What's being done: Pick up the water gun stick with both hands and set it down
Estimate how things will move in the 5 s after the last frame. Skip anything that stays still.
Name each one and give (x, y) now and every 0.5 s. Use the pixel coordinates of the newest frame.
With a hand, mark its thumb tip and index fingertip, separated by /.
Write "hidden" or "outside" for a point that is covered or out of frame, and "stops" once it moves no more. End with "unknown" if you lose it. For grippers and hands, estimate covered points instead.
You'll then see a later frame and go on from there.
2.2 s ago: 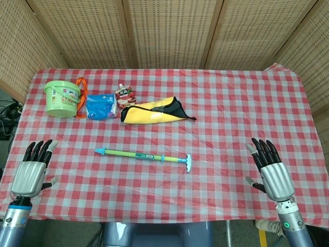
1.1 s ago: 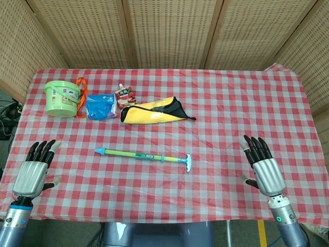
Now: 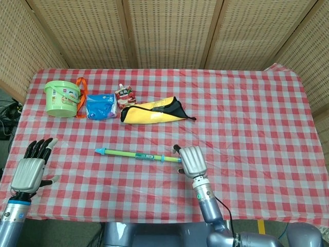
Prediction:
green and blue water gun stick: (144, 156) (144, 156) (144, 156) (145, 156) (146, 154) (147, 151) (147, 146) (148, 138) (150, 134) (152, 134) (155, 135)
left hand: (59, 176)/(57, 138) (59, 176)/(57, 138) (59, 175)/(58, 138) (60, 175)/(59, 138) (61, 176)/(60, 139) (64, 171)/(64, 135) (78, 160)/(79, 129) (100, 149)/(103, 131) (109, 143)/(110, 131) (112, 141)/(112, 129) (112, 138)/(113, 127)
right hand: (176, 166)/(173, 153) (173, 166)/(173, 156) (174, 163)/(173, 155) (177, 162)/(176, 155) (181, 160)/(180, 154) (183, 155)/(183, 148) (186, 147)/(185, 140) (187, 142)/(186, 134) (189, 140)/(189, 133) (191, 141)/(192, 134) (194, 142)/(194, 135)

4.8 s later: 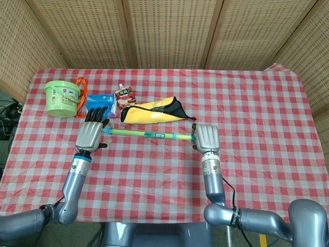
green and blue water gun stick: (154, 135) (156, 134) (157, 135) (157, 135) (158, 136) (159, 136) (159, 135) (159, 134) (163, 133) (169, 132) (179, 130)
left hand: (111, 139)/(112, 128) (113, 136)/(114, 127) (115, 136)/(117, 127) (116, 136)/(117, 128) (115, 137)/(116, 129) (110, 141)/(111, 133) (103, 144)/(103, 136) (96, 146)/(97, 138) (96, 146)/(97, 138) (98, 146)/(99, 138) (98, 150)/(99, 117)
right hand: (193, 142)/(193, 134) (195, 142)/(195, 135) (197, 142)/(196, 135) (196, 143)/(196, 135) (198, 142)/(198, 135) (204, 140)/(204, 133) (211, 136)/(212, 129) (217, 133)/(218, 126) (226, 129)/(227, 122) (235, 128)/(236, 121) (242, 133)/(244, 126)

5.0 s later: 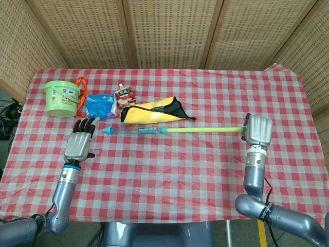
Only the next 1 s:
green and blue water gun stick: (179, 130) (174, 153) (173, 151)
left hand: (98, 150)/(99, 117) (94, 154)/(93, 119) (71, 169)/(70, 133)
right hand: (242, 133)/(244, 126) (244, 141)/(250, 111) (242, 160)/(242, 125)

